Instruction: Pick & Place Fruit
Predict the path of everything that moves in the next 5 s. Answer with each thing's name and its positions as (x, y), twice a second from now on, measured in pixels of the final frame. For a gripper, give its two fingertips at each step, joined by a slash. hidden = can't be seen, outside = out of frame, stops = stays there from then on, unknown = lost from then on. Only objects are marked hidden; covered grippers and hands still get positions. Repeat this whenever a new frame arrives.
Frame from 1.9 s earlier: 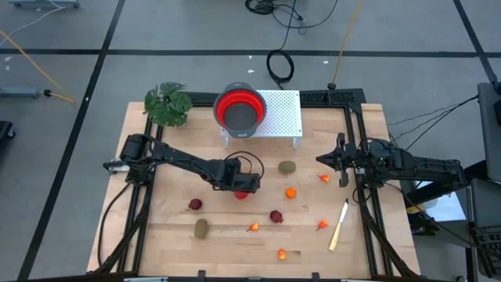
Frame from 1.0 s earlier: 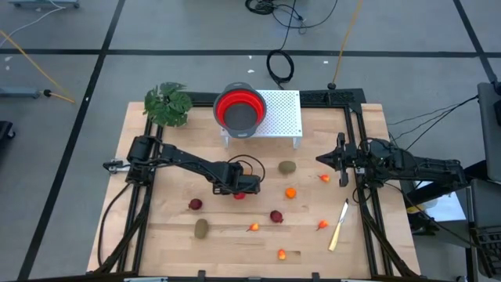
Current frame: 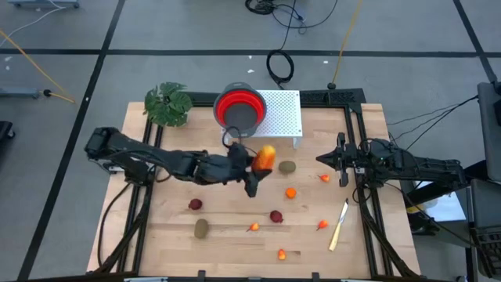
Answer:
red-orange mango: (263, 161) (242, 112) (236, 89) (236, 82) (242, 81) (257, 93) (260, 105) (259, 118) (271, 88) (270, 85) (261, 99)
robot's left gripper: (265, 158)/(272, 169) (242, 109)/(253, 115) (236, 86)/(247, 91) (235, 81)/(247, 85) (236, 78)/(249, 84) (247, 86)/(257, 95) (276, 114)/(270, 128) (271, 120)/(259, 134) (277, 94)/(278, 91) (276, 91)/(277, 81) (264, 115)/(271, 110)

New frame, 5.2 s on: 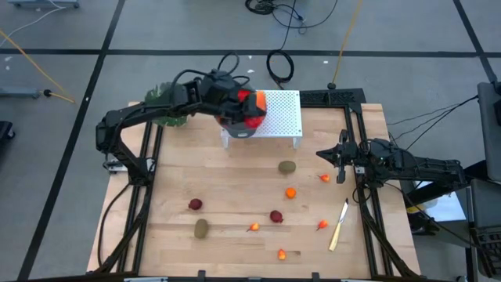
red-orange mango: (256, 109) (251, 110) (247, 99) (241, 99) (237, 96) (240, 102) (240, 108) (240, 112) stops
robot's left gripper: (255, 117)/(264, 114) (250, 116)/(259, 114) (244, 99)/(253, 109) (228, 101)/(238, 108) (232, 102)/(243, 105) (236, 105)/(247, 109) (235, 113)/(246, 117) (235, 114)/(245, 119) (235, 114)/(246, 119) (234, 114)/(247, 121) (233, 99)/(246, 104)

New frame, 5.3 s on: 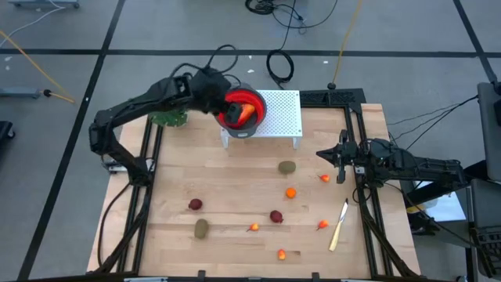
robot's left gripper: (234, 106)/(242, 111) (231, 139)/(233, 141) (223, 165)/(223, 165) (211, 193)/(211, 193) (200, 217)/(201, 217) (199, 231)/(202, 231) (195, 237)/(207, 236) (192, 240)/(210, 240) (193, 239)/(211, 240) (195, 235)/(213, 237) (190, 230)/(210, 233)

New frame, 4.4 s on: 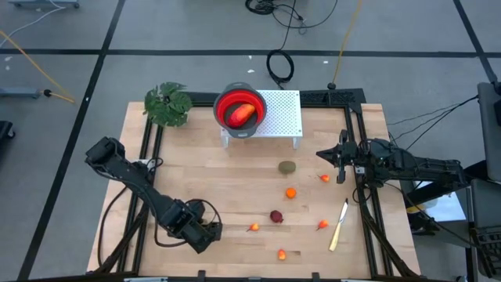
brown kiwi: (201, 229) (201, 229) hidden hidden hidden hidden hidden hidden hidden (253, 214) (252, 204)
robot's left gripper: (195, 235)/(213, 237) (191, 232)/(211, 234) (196, 224)/(213, 229) (188, 223)/(206, 227) (187, 226)/(204, 230) (187, 229)/(204, 233) (193, 229)/(203, 231) (213, 226)/(222, 231) (248, 223)/(255, 233) (257, 208)/(261, 221) (260, 198)/(259, 215)

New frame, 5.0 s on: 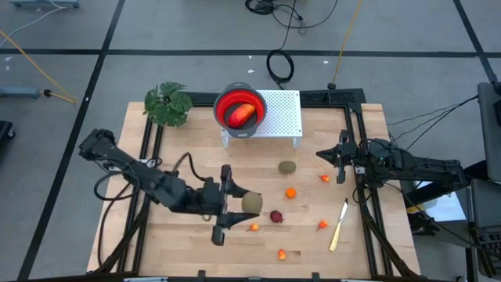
brown kiwi: (252, 204) (240, 223) (247, 194) (255, 165) (255, 163) (254, 161) (248, 126) (241, 92) (241, 94) (241, 96) (241, 99)
robot's left gripper: (260, 198)/(259, 215) (251, 218)/(244, 236) (259, 191)/(254, 210) (265, 163)/(262, 168) (267, 168)/(268, 175) (258, 157)/(265, 163) (250, 117)/(259, 122) (241, 90)/(249, 96) (240, 88)/(247, 95) (240, 99)/(247, 105) (239, 100)/(247, 106)

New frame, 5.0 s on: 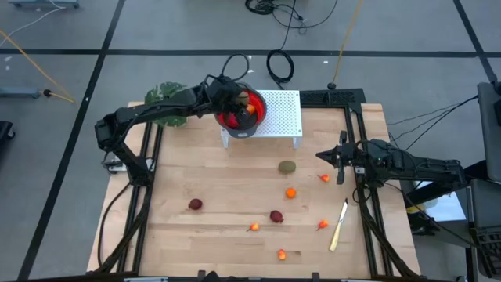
robot's left gripper: (239, 100)/(247, 106) (238, 101)/(246, 109) (236, 100)/(244, 107) (234, 95)/(242, 102) (235, 115)/(242, 120) (239, 151)/(241, 154) (237, 169)/(237, 169) (236, 175)/(236, 175) (235, 179)/(235, 179) (216, 172)/(216, 172) (204, 166)/(204, 166)
robot's right gripper: (316, 155)/(316, 155) (316, 155)/(316, 155) (316, 155)/(316, 155) (316, 155)/(316, 155) (316, 155)/(316, 155) (316, 155)/(316, 155) (316, 155)/(316, 155) (316, 155)/(316, 155) (309, 164)/(309, 164) (297, 162)/(297, 161) (288, 163)/(287, 157)

